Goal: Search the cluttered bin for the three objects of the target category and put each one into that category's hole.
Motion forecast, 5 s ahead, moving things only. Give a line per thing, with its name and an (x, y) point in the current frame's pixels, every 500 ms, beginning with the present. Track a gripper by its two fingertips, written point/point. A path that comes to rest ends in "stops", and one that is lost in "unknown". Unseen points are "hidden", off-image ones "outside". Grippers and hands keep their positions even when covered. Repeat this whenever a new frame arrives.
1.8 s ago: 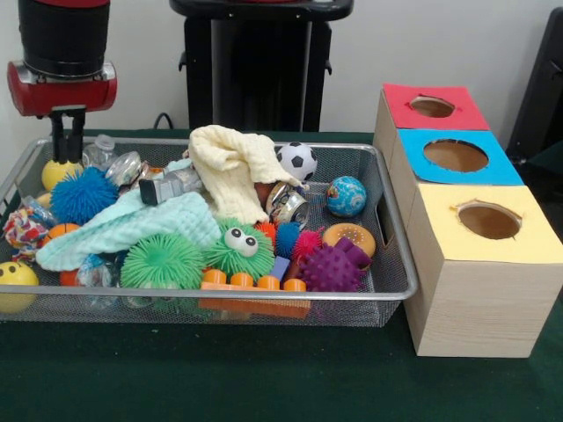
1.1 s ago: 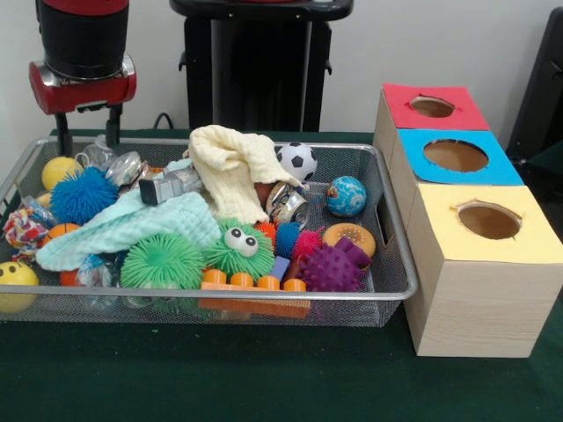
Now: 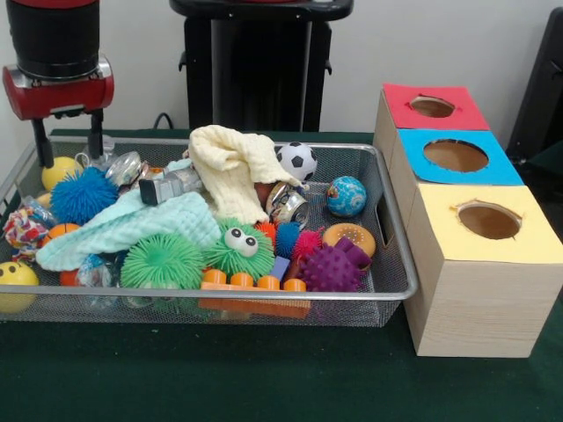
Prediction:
large blue spiky ball: (84, 197) (84, 197) (84, 197) (84, 197) (83, 197) (82, 198) (80, 197) (79, 198) (76, 195) (75, 192) (73, 166)
gripper: (85, 159)/(49, 167) (91, 169)/(57, 178) (104, 181)/(73, 191) (103, 186)/(74, 196) (110, 196)/(84, 207) (113, 202)/(89, 214) (95, 191)/(72, 203) (75, 186)/(64, 191) (56, 182)/(56, 182) (56, 179)/(56, 179) (61, 140)/(61, 140)

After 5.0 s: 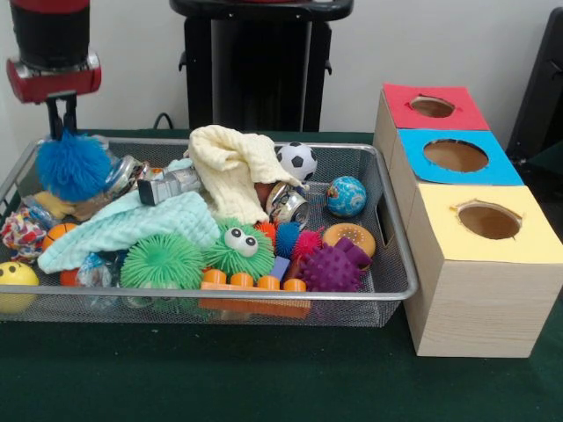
large blue spiky ball: (73, 166) (77, 122) (129, 130) (171, 136) (208, 205) (205, 212) stops
gripper: (60, 137)/(60, 137) (71, 89)/(71, 89) (120, 97)/(120, 97) (164, 103)/(164, 103) (207, 101)/(177, 107) (210, 102)/(180, 109) (195, 119)/(165, 127) (151, 133)/(120, 141) (113, 155)/(81, 163) (102, 185)/(72, 194) (96, 203)/(67, 212)

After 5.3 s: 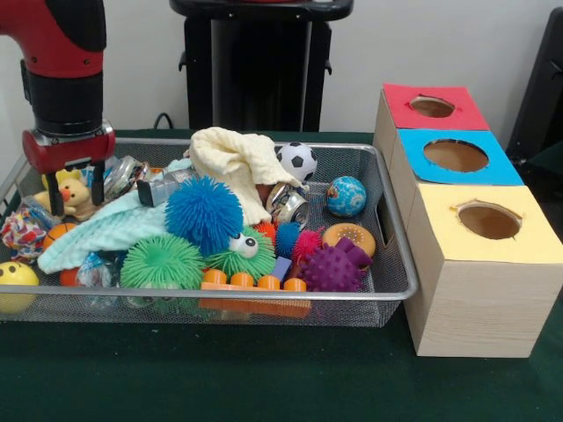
gripper: (90, 206)/(62, 215) (87, 201)/(61, 210) (89, 189)/(64, 199) (74, 192)/(49, 202) (74, 193)/(54, 202) (67, 197)/(67, 197) (65, 195)/(65, 195) (30, 132)/(30, 132) (9, 77)/(9, 77) (22, 82)/(22, 82) (53, 113)/(53, 113)

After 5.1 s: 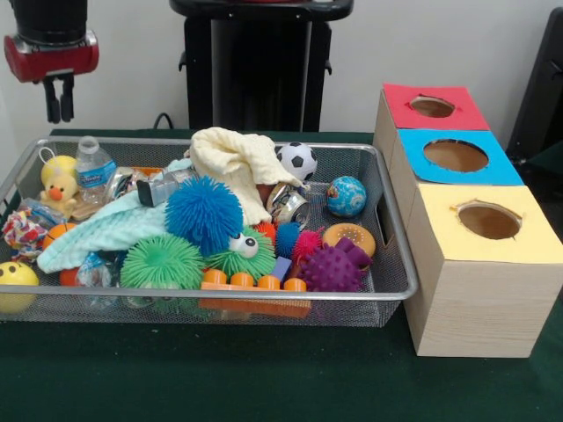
yellow plush duck: (58, 196) (58, 196) (58, 196) (55, 200) (52, 201) (52, 201) (55, 199) (51, 197) (49, 195) (50, 195) (44, 183)
gripper: (59, 126)/(59, 126) (63, 158)/(63, 158) (65, 178)/(65, 178) (79, 185)/(52, 194) (76, 186)/(49, 197) (76, 187)/(50, 198) (68, 192)/(42, 202) (51, 190)/(26, 200) (53, 198)/(35, 206) (48, 204)/(46, 205) (39, 185)/(36, 186)

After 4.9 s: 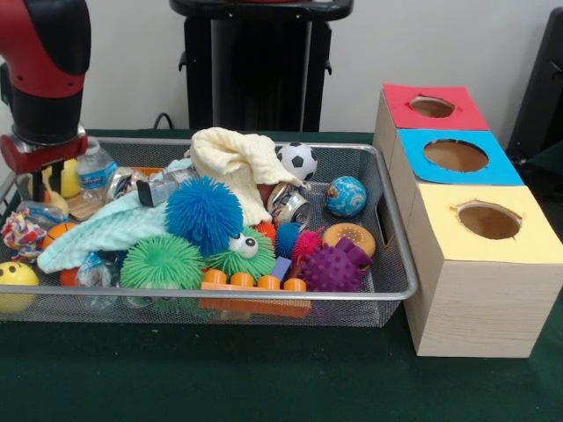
yellow plush duck: (48, 193) (28, 145) (22, 79) (84, 47) (174, 29) (259, 17) (323, 23) (380, 39) (416, 53) (423, 61) (419, 70)
gripper: (45, 199)/(42, 200) (18, 137)/(14, 138) (11, 68)/(8, 68) (81, 37)/(77, 37) (171, 17)/(168, 17) (260, 2)/(257, 3) (329, 10)/(327, 10) (386, 29)/(384, 29) (418, 44)/(416, 45) (424, 54)/(422, 55) (419, 63)/(417, 64)

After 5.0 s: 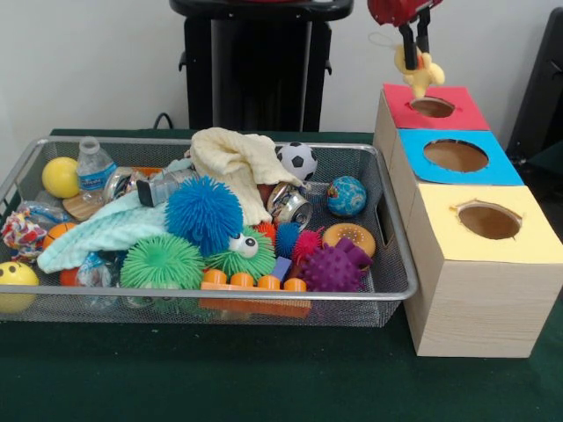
yellow plush duck: (419, 70) (423, 81) (428, 93) (426, 94) (426, 90) (427, 89) (425, 92) (424, 95) (425, 94) (429, 91) (429, 90)
gripper: (419, 63)/(417, 64) (422, 72)/(420, 74) (428, 84)/(426, 85) (423, 88)/(421, 89) (425, 81)/(423, 82) (428, 80)/(427, 81) (422, 87)/(421, 89) (421, 90)/(419, 91) (422, 90)/(418, 92) (429, 86)/(411, 98) (428, 87)/(411, 99)

